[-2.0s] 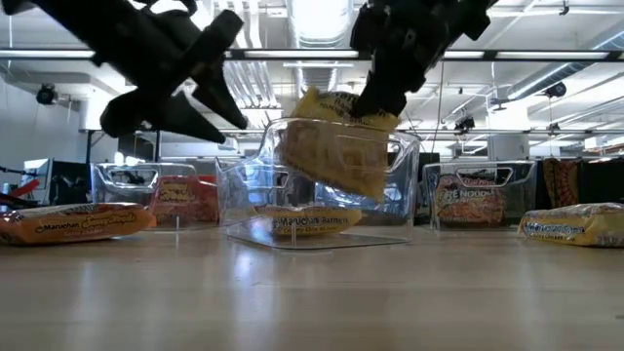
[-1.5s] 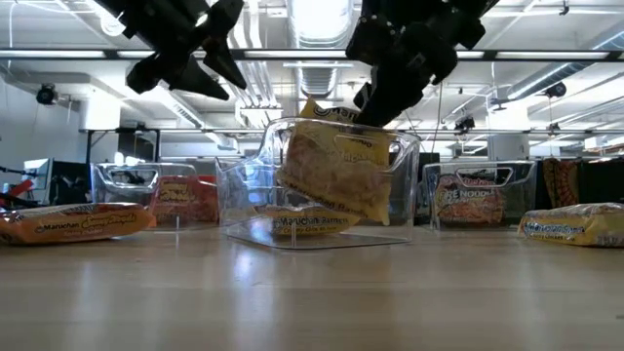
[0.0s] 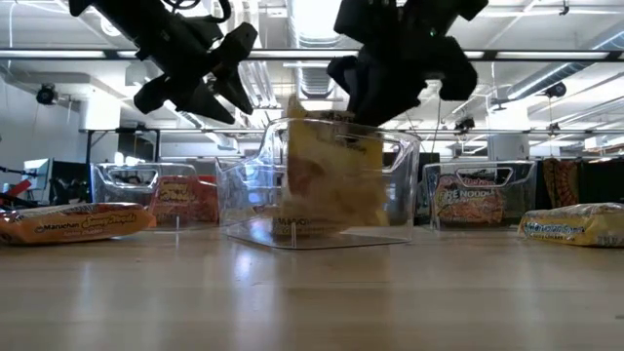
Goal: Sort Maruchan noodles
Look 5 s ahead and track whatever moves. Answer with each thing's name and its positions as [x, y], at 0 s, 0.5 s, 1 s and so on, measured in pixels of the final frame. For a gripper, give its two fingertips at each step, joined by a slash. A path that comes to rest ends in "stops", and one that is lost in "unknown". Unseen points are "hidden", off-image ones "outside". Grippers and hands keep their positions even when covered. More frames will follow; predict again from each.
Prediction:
yellow creamy chicken ramen packet: [335, 171] [349, 181] [351, 181] [351, 181] [351, 181] [351, 181] [351, 181] [351, 181] [355, 181] [407, 181] [409, 182]
clear plastic bin: [320, 186] [320, 186] [320, 186] [320, 186] [320, 186] [320, 186] [320, 186] [320, 186] [322, 186] [345, 188] [354, 188]
robot's left gripper: [235, 122]/[250, 114] [235, 122]/[251, 114] [235, 121]/[251, 114] [241, 126]/[256, 117] [227, 136]/[240, 129] [208, 152]/[222, 146] [219, 146]/[234, 137] [221, 142]/[236, 132] [218, 144]/[233, 135] [215, 146]/[230, 138] [213, 147]/[228, 139]
robot's right gripper: [344, 150]/[342, 149] [358, 149]/[349, 147] [362, 125]/[354, 125] [327, 136]/[324, 139] [326, 150]/[324, 152] [321, 154]/[320, 154] [304, 166]/[302, 162] [299, 178]/[297, 176] [300, 186]/[298, 185] [304, 188]/[304, 188] [317, 193]/[317, 194]

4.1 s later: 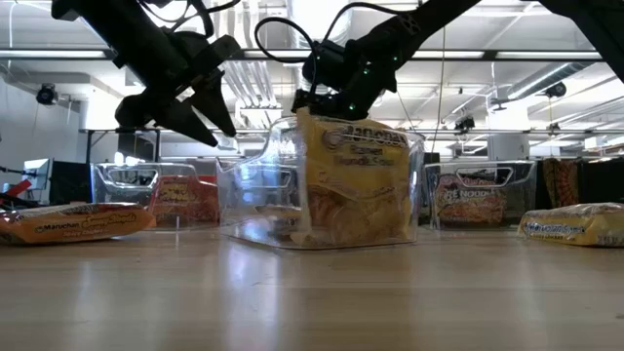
yellow creamy chicken ramen packet: [356, 181] [419, 181] [407, 182] [405, 182] [405, 182] [340, 184] [314, 183] [356, 182] [366, 181] stops
yellow creamy chicken ramen packet: [310, 220] [312, 220] [316, 220] [318, 220] [318, 220] [315, 220] hidden hidden hidden [335, 220] [335, 220]
clear plastic bin: [323, 186] [351, 188] [355, 188] [357, 188] [357, 188] [330, 187] [315, 185] [350, 184] [358, 184] stops
robot's left gripper: [217, 145]/[232, 136] [215, 146]/[230, 138] [212, 148]/[227, 140] [206, 151]/[221, 144] [193, 152]/[208, 147] [179, 147]/[193, 143] [177, 149]/[192, 145] [177, 149]/[191, 145] [180, 147]/[195, 143] [196, 141]/[211, 136] [246, 118]/[259, 108]
robot's right gripper: [299, 186]/[299, 185] [305, 188]/[305, 188] [321, 196]/[322, 196] [328, 198]/[330, 199] [330, 199]/[332, 200] [333, 200]/[336, 201] [355, 208]/[358, 208] [363, 187]/[365, 188] [363, 192]/[365, 193] [351, 151]/[353, 152] [337, 148]/[339, 149]

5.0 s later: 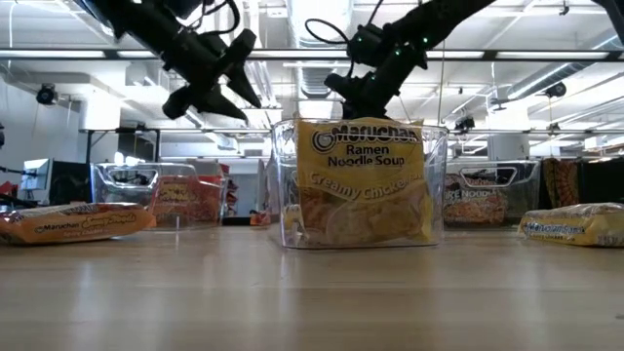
robot's left gripper: [246, 118]/[259, 108] [251, 110]/[262, 100] [274, 146]/[287, 137] [284, 174]/[298, 167] [268, 200]/[284, 193] [264, 215]/[280, 209] [253, 220]/[269, 215] [272, 198]/[286, 194] [276, 206]/[288, 205] [275, 213]/[287, 213] [290, 214]/[303, 211]
robot's right gripper: [337, 148]/[339, 149] [335, 161]/[336, 163] [335, 177]/[336, 178] [338, 179]/[341, 184] [334, 175]/[338, 182] [332, 175]/[336, 180] [330, 187]/[335, 193] [323, 190]/[329, 197] [324, 205]/[330, 213] [328, 215]/[334, 221] [331, 213]/[338, 218]

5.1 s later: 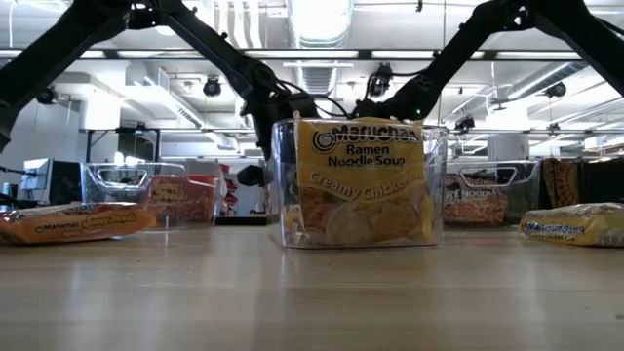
robot's left gripper: [289, 211]/[302, 208] [306, 195]/[318, 189] [287, 222]/[300, 217] [280, 234]/[292, 230] [280, 235]/[291, 231] [278, 236]/[290, 232] [276, 236]/[287, 233] [273, 238]/[285, 234] [272, 238]/[284, 235] [273, 237]/[284, 234] [282, 209]/[293, 203]
robot's right gripper: [332, 209]/[338, 214] [334, 202]/[341, 207] [335, 202]/[342, 207] [336, 198]/[342, 204] [332, 188]/[337, 196] [333, 191]/[339, 197] [328, 181]/[337, 195] [324, 194]/[334, 209] [318, 202]/[328, 216] [319, 207]/[325, 215] [328, 208]/[332, 214]

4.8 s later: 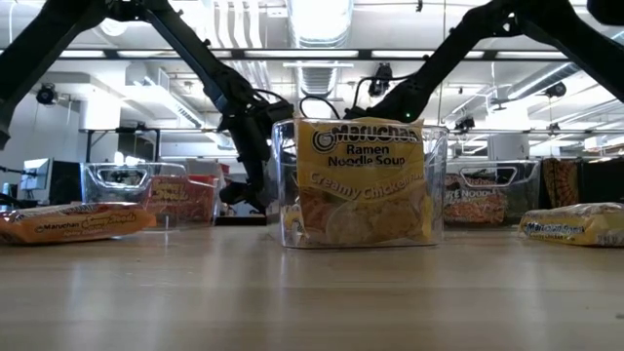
robot's left gripper: [278, 228]/[289, 223] [288, 191]/[301, 182] [309, 152]/[318, 141] [308, 138]/[317, 131] [310, 126]/[319, 122] [312, 125]/[319, 121] [312, 129]/[319, 124] [312, 131]/[317, 125] [311, 132]/[314, 129] stops
robot's right gripper: [321, 207]/[326, 213] [335, 205]/[339, 211] [348, 184]/[347, 189] [346, 163]/[343, 166] [351, 162]/[347, 162] [348, 163]/[343, 162] [340, 158]/[336, 157] [332, 148]/[328, 146] [331, 143]/[327, 142] stops

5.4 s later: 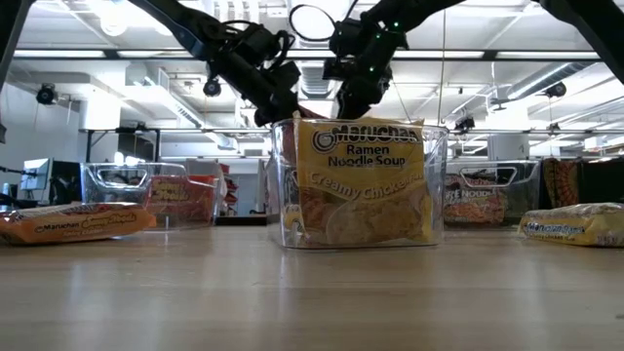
orange-red ramen packet: [308, 135] [306, 131] [308, 112] [309, 92] [313, 64] [318, 40] [321, 34] [324, 28] [327, 27] [330, 32] [333, 38]
robot's left gripper: [306, 134]/[309, 132] [298, 127]/[302, 124] [295, 99]/[300, 95] [296, 93]/[300, 88] [297, 53]/[301, 46] [302, 32]/[305, 23] [306, 27]/[308, 18] [311, 26]/[313, 17] [315, 25]/[317, 15] [314, 29]/[317, 16] [303, 39]/[308, 25]
robot's right gripper: [337, 139]/[335, 138] [342, 114]/[343, 119] [337, 119]/[338, 130] [323, 108]/[326, 119] [344, 72]/[343, 85] [337, 36]/[333, 53] [336, 35]/[333, 51] [336, 25]/[334, 40] [335, 20]/[333, 31] [337, 23]/[335, 32] [345, 33]/[343, 41]

